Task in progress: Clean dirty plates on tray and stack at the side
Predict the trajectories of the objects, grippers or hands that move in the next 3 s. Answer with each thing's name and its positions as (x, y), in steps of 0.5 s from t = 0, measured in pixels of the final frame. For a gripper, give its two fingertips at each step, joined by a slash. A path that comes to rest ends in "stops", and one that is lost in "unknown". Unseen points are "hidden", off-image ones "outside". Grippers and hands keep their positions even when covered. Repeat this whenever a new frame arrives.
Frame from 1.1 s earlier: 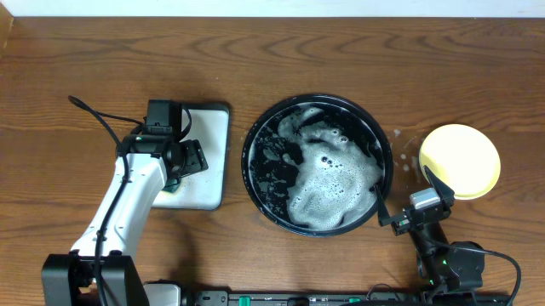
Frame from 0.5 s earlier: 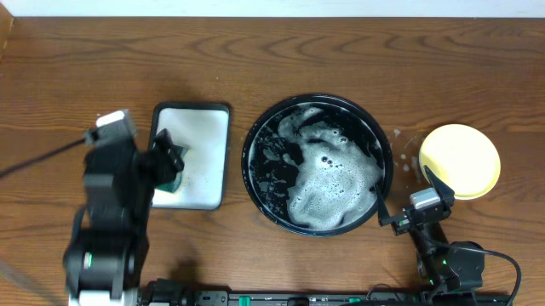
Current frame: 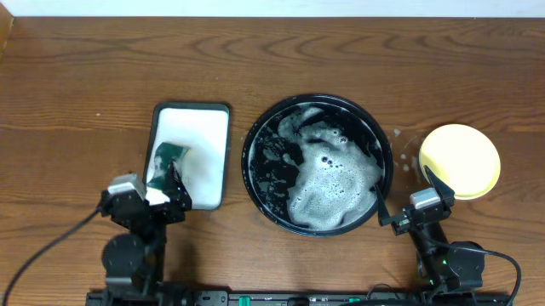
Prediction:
robot's left gripper: (133, 172)/(172, 166) (147, 177)/(183, 173) stops

